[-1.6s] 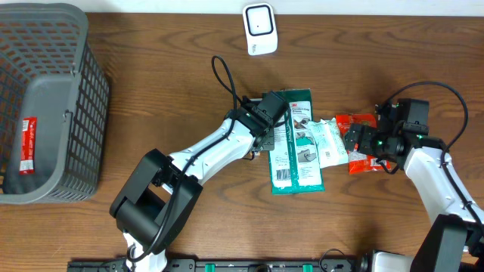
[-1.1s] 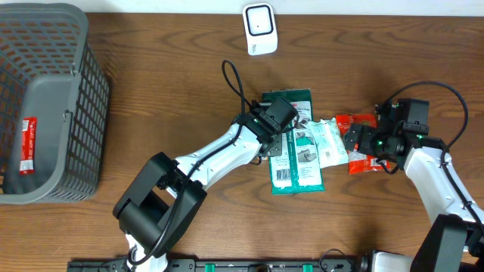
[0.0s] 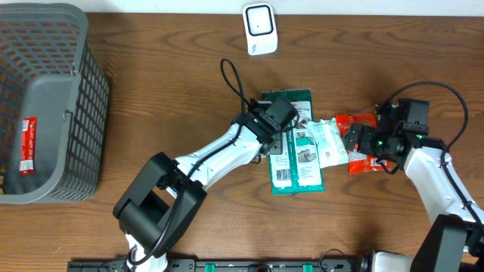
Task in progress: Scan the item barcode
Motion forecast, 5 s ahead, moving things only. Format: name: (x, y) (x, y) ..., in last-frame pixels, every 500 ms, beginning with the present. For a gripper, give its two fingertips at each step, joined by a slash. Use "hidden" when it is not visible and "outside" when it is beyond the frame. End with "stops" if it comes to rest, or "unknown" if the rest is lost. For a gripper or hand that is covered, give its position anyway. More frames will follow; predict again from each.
red stick sachet: (28, 145) hidden hidden hidden hidden hidden hidden (28, 145) (32, 143) (41, 137) (22, 109)
robot's left gripper: (257, 142)/(280, 143) (251, 136)/(280, 141) (102, 47)/(140, 34) outside/(9, 92) (11, 138)/(45, 121) (30, 139)/(63, 125) (40, 130)/(65, 117) (17, 130)/(51, 121) (17, 142)/(48, 132) (39, 134)/(51, 129) (35, 115)/(36, 114)

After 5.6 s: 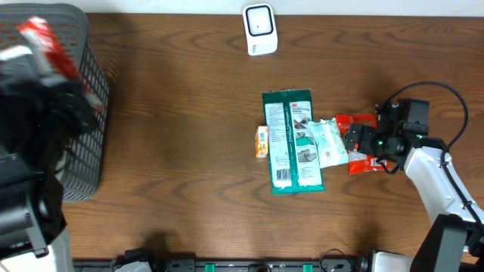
red stick sachet: (60, 64) (225, 128) (243, 148) (248, 153) stops
robot's left gripper: (84, 70)/(86, 70) (232, 136)/(234, 136) (247, 153)/(256, 155) (236, 141)/(250, 142) (211, 132)/(231, 131) (191, 129)/(219, 124) stops

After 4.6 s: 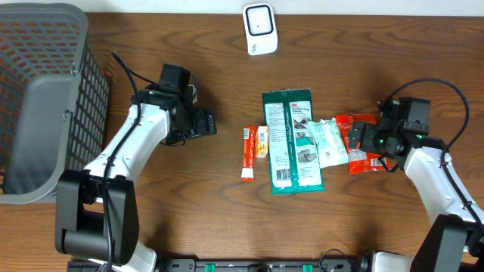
pale green pouch: (327, 143) (327, 143) (327, 143) (327, 143) (328, 143) (328, 143) (329, 142) (334, 136) (337, 119) (337, 62) (323, 23)
robot's right gripper: (350, 133)/(383, 140) (343, 133)/(374, 141) (361, 111)/(361, 111) (315, 134)/(333, 135) (324, 141)/(338, 143) (331, 137)/(346, 139) (322, 138)/(337, 140) (327, 142)/(330, 143) (340, 116)/(340, 116) (358, 59)/(358, 59) (304, 27)/(304, 27)

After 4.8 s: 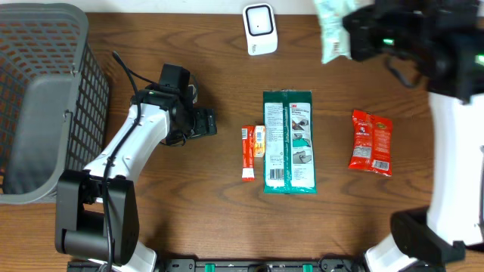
pale green pouch: (337, 27) (303, 18) (270, 8) (253, 8) (247, 14) (252, 5) (251, 8) (250, 17) (250, 17) hidden (325, 15)
robot's right gripper: (341, 21)/(341, 21) (279, 21)/(279, 21) (256, 1)/(256, 1) (244, 3)/(244, 3) (246, 17)/(246, 17) outside (249, 9)/(249, 9) (248, 25)/(248, 24) (248, 24)/(248, 24) (252, 6)/(252, 6) (344, 35)/(344, 35)

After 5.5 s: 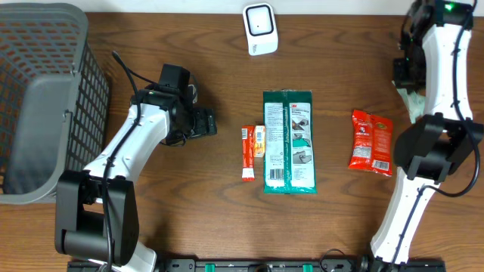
pale green pouch: (415, 101) (421, 125) (425, 132) (426, 133) (426, 133) (426, 133) (426, 133) (426, 133) hidden hidden (426, 133)
red snack bag: (371, 143) (371, 143) (371, 143) (371, 143) (346, 133) (330, 128) (338, 133) (347, 139) (354, 148) (358, 155) (359, 156)
robot's right gripper: (411, 93)/(411, 93) (420, 122)/(422, 123) (411, 124)/(445, 126) (385, 121)/(417, 132) (331, 129)/(357, 142) (336, 91)/(370, 101) (304, 88)/(304, 88) (317, 108)/(317, 107) (368, 137)/(368, 137) (318, 159)/(320, 159) (325, 160)/(327, 160)

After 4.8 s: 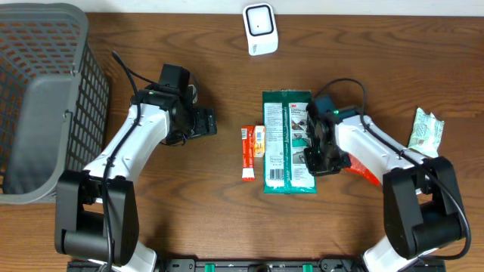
red snack bag: (358, 156) (359, 156) (360, 156) (359, 156) (358, 156) (346, 151) (339, 148) (342, 138) (347, 123) (352, 107) (357, 30)
robot's right gripper: (319, 174)/(323, 173) (322, 144)/(325, 144) (340, 142)/(374, 139) (342, 149)/(362, 148) (340, 157)/(364, 151) (334, 150)/(349, 147) (326, 121)/(353, 120) (336, 144)/(361, 142) (338, 148)/(339, 148) (353, 105)/(353, 105) (357, 7)/(357, 7)

